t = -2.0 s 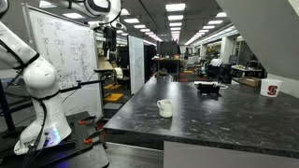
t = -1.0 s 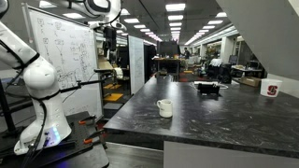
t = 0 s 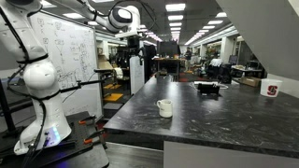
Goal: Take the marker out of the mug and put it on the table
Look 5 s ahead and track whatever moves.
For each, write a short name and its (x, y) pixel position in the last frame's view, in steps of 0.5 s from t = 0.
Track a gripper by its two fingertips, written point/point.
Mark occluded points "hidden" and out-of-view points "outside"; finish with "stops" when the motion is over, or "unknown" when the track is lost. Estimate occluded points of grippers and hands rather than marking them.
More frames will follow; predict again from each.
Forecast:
gripper: (141, 65)/(129, 67) (154, 70)/(141, 72) (165, 76)/(152, 77) (170, 86)/(157, 88) (167, 91)/(155, 92) (166, 95)/(154, 96) (166, 95)/(154, 96) (166, 95)/(155, 96) (166, 98)/(158, 99) (169, 100)/(161, 101) (170, 102)/(165, 103)

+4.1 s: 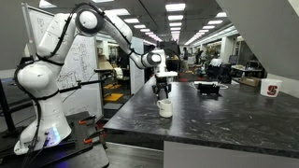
marker with red cap: hidden hidden hidden hidden hidden hidden (165, 95) (159, 90) (151, 92) (144, 96) (140, 103)
gripper: (167, 98)/(159, 99) (169, 100)/(162, 101) (170, 102)/(165, 103) (171, 104)/(166, 105) (170, 106)/(167, 106) (170, 104)/(167, 105) (169, 93)/(166, 94) (164, 86)/(162, 86) (154, 91)/(151, 92) (147, 96)/(144, 97) (142, 99)/(138, 100)

